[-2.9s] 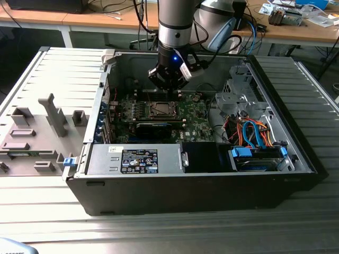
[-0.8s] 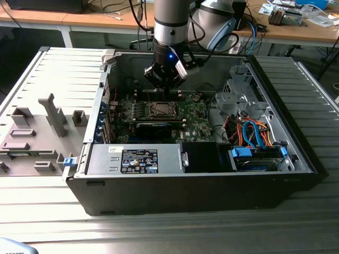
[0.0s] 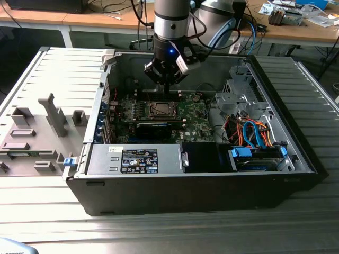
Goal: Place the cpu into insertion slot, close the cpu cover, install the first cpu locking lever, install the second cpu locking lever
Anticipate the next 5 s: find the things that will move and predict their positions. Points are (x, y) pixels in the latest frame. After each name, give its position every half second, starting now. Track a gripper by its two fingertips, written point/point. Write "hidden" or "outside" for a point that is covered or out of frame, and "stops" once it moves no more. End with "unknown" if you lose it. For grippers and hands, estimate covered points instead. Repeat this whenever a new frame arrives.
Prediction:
gripper: (166, 95)/(166, 95) (167, 93)/(166, 93) (166, 93)/(166, 93) (165, 93)/(165, 93) (163, 93)/(163, 93) (162, 93)/(162, 93) (161, 93)/(161, 93) stops

